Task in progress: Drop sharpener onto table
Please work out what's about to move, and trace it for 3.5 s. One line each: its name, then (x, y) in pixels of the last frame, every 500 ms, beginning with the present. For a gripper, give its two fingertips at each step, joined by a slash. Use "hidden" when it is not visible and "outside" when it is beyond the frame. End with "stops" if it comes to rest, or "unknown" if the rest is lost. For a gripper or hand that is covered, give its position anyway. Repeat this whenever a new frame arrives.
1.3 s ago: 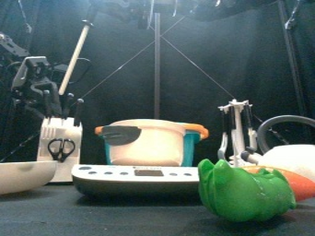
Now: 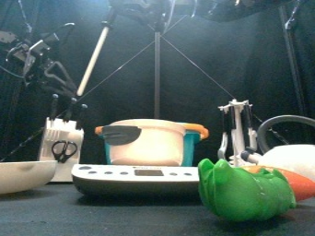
white sharpening rod with dark handle: (97, 49) (144, 57) (191, 65) (215, 98) (220, 119) (217, 122) (215, 136) hidden
left gripper: (79, 91)/(76, 98) (80, 84)/(78, 92) (81, 78)/(80, 86) (80, 78)/(79, 86) (80, 79)/(78, 88) (79, 81)/(78, 89) stops
right gripper: (110, 5)/(112, 11) (155, 17)/(157, 24) (200, 30)/(202, 36) (208, 57)/(209, 63) (206, 74)/(207, 82) (203, 77)/(204, 84) (202, 76)/(203, 88) (202, 75)/(202, 89)

